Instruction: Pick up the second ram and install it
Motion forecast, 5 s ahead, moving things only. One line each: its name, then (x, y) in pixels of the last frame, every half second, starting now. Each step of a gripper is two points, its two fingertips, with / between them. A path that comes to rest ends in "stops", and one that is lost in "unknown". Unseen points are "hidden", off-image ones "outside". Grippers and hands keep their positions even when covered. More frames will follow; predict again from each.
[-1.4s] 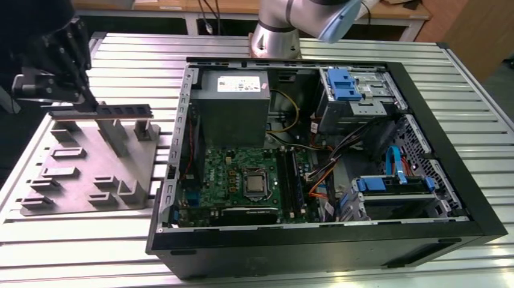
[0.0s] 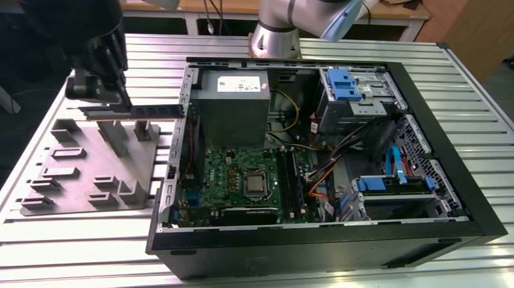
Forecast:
RAM stick: (133, 113) (145, 113) (156, 113) (168, 113) (182, 113) (198, 113) (214, 113) (230, 113) (244, 113) (259, 113) (272, 113)
gripper: (124, 109)/(124, 110) (136, 109)/(135, 110) (147, 109)/(147, 110) (160, 109)/(160, 110) (174, 110)/(174, 110) (190, 110)/(190, 110) (207, 110)/(207, 111) (223, 110)/(223, 111) (238, 110)/(239, 111) (254, 110)/(254, 111) (266, 110)/(267, 111)

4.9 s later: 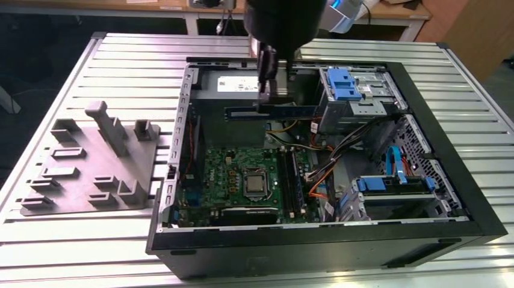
RAM stick: (271, 113) (272, 115) (273, 117) (273, 119) (274, 121) (274, 124) (273, 127) (273, 130) (273, 133) (272, 135) (271, 138)
gripper: (264, 110)/(265, 111) (269, 110)/(269, 111) (269, 111)/(269, 112) (269, 114)/(269, 115) (268, 119)/(268, 119) (268, 123)/(268, 123) (267, 127)/(267, 127) (267, 128)/(267, 129) (266, 130)/(266, 130) (266, 133)/(266, 133) (265, 135)/(266, 136)

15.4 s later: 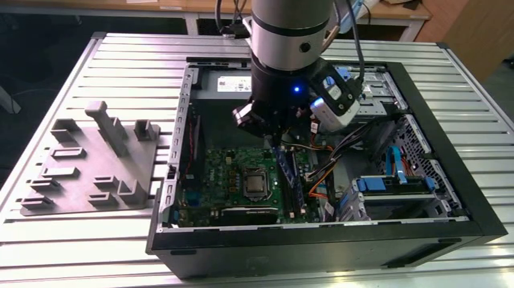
RAM stick: (278, 151) (278, 151) (278, 152) (278, 152) (278, 152) (277, 153) (277, 153) (278, 153) (284, 154) (286, 154) (288, 155)
gripper: (274, 142)/(274, 142) (275, 143)/(274, 143) (276, 143)/(275, 143) (276, 143)/(275, 143) (276, 144)/(275, 144) (276, 144)/(275, 144) (274, 144)/(273, 144) (275, 144)/(275, 144) (281, 144)/(280, 144) stops

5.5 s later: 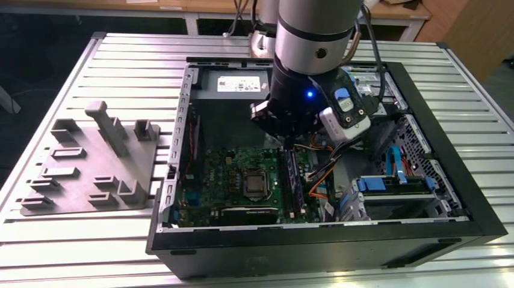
RAM stick: (290, 156) (290, 159) (291, 161) (291, 164) (290, 167) (290, 170) (290, 172) (291, 173) (291, 175) stops
gripper: (288, 145)/(287, 145) (288, 147)/(288, 147) (289, 149)/(288, 149) (288, 152)/(287, 152) (288, 155)/(287, 155) (288, 157)/(287, 157) (290, 158)/(289, 158) (291, 161)/(290, 161) stops

